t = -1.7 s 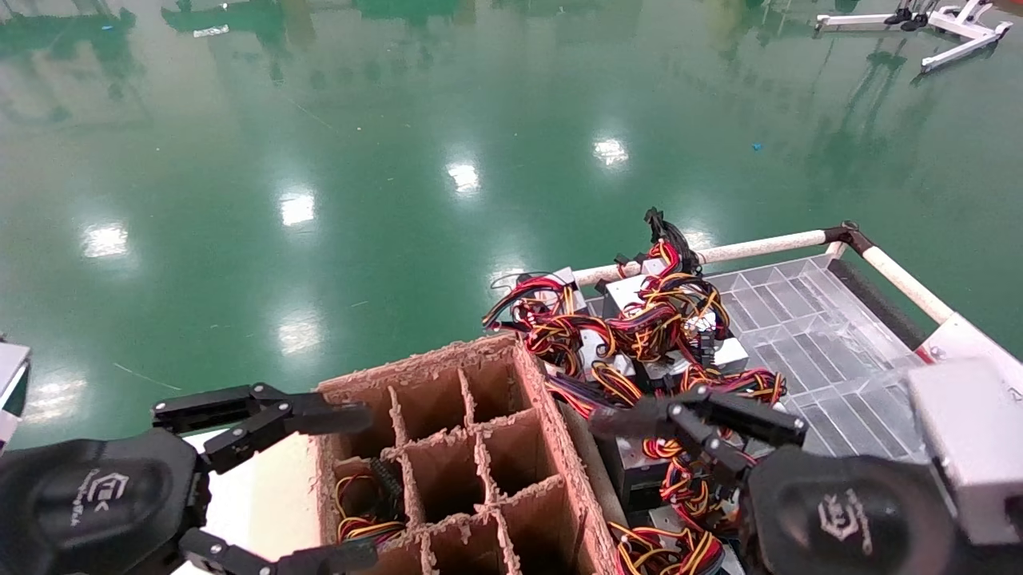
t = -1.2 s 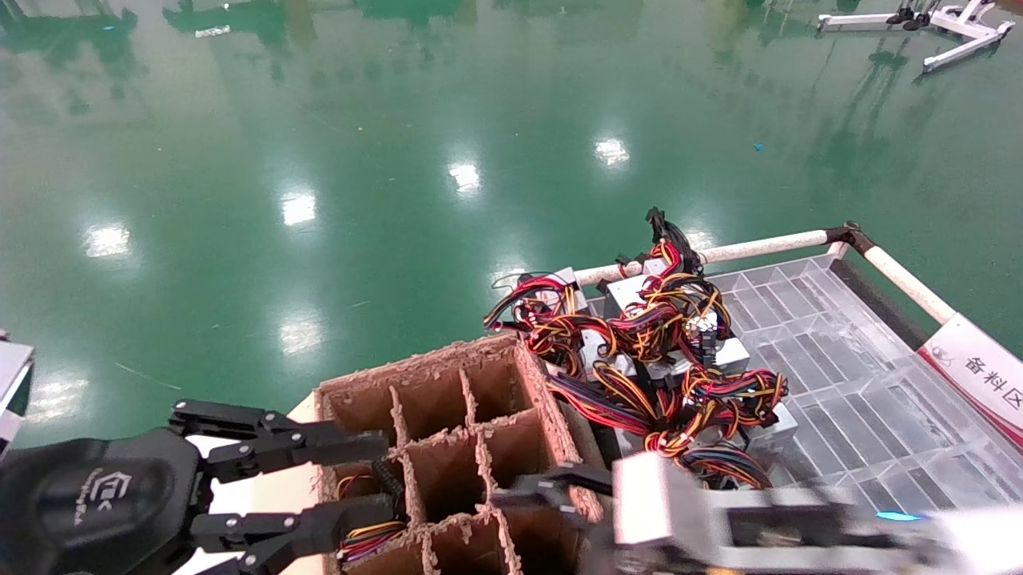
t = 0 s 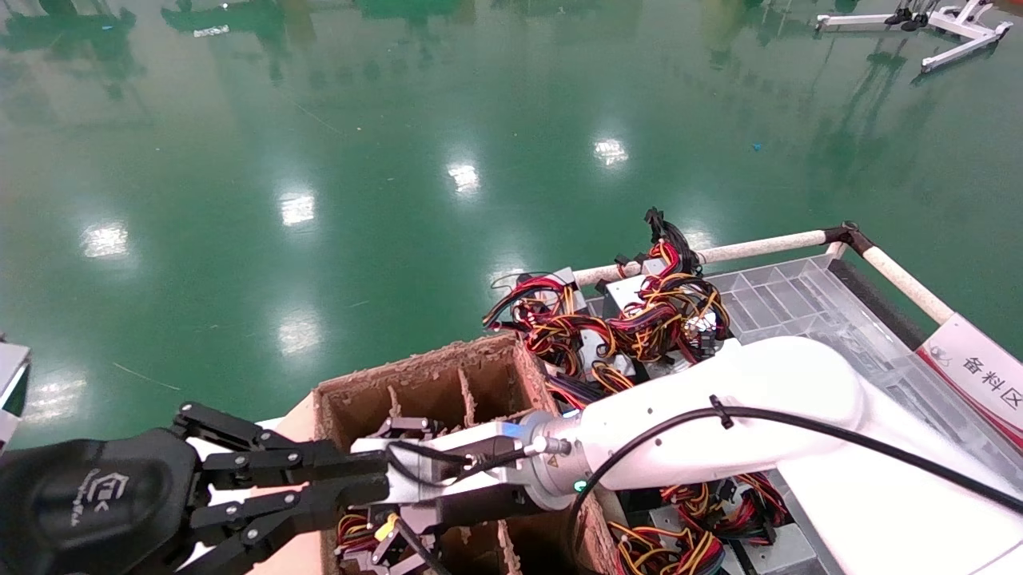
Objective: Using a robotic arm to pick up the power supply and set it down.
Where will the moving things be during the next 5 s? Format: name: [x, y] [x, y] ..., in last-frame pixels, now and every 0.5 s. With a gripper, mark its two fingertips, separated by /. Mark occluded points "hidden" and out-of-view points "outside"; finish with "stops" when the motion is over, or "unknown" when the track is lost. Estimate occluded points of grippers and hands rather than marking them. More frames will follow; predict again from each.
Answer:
power supply with coloured cables: [369, 517] [369, 517] [369, 517] [367, 516] [383, 456] [595, 252] [858, 273] [890, 409] [854, 499] [820, 491] [813, 468]
robot's left gripper: [387, 474]/[387, 462] [385, 494]/[384, 444] [372, 536]/[370, 415] [357, 564]/[358, 400] stops
robot's right gripper: [359, 567]/[362, 482] [361, 550]/[364, 493] [369, 546]/[371, 524] [362, 526]/[363, 520] [397, 398]/[399, 393] [583, 187]/[585, 182] [901, 147]/[904, 141] [986, 328]/[987, 322] [891, 434]/[891, 429] [852, 445]/[852, 441] [839, 418]/[840, 415]

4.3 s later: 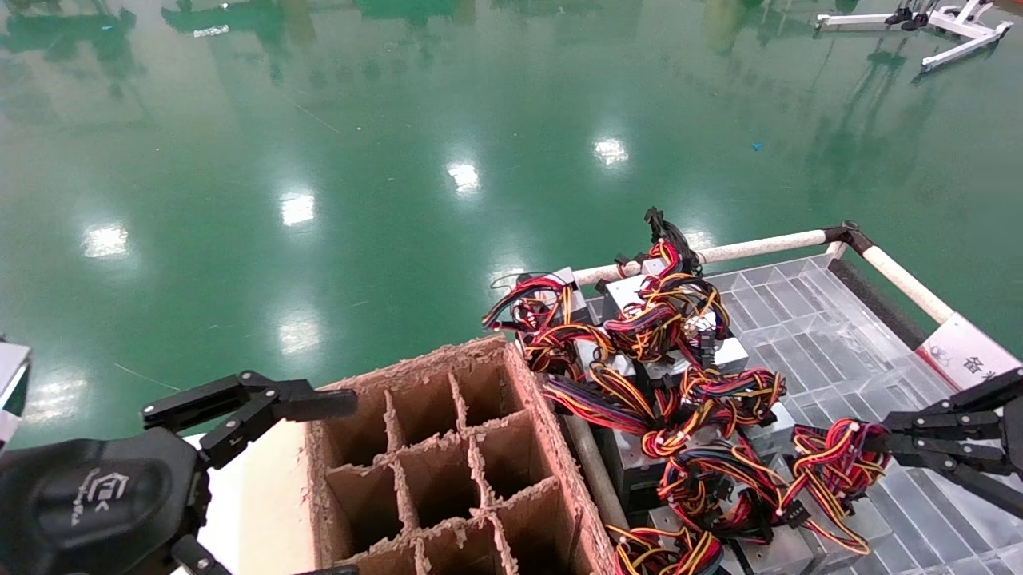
power supply with coloured cables: [823, 500] [816, 477] [820, 463] [839, 482] [850, 514] [850, 511] [857, 510] [860, 515] [850, 516] [854, 540] [841, 550]
robot's right gripper: [861, 447]/[861, 442] [843, 431]/[844, 427] [841, 406]/[843, 403] [879, 439]/[881, 437] [903, 478]/[905, 476] [909, 455]/[915, 448] [921, 441]/[940, 415] [925, 455]/[956, 413] [906, 463]/[944, 422] [913, 514]/[950, 466] [954, 487]/[985, 433]

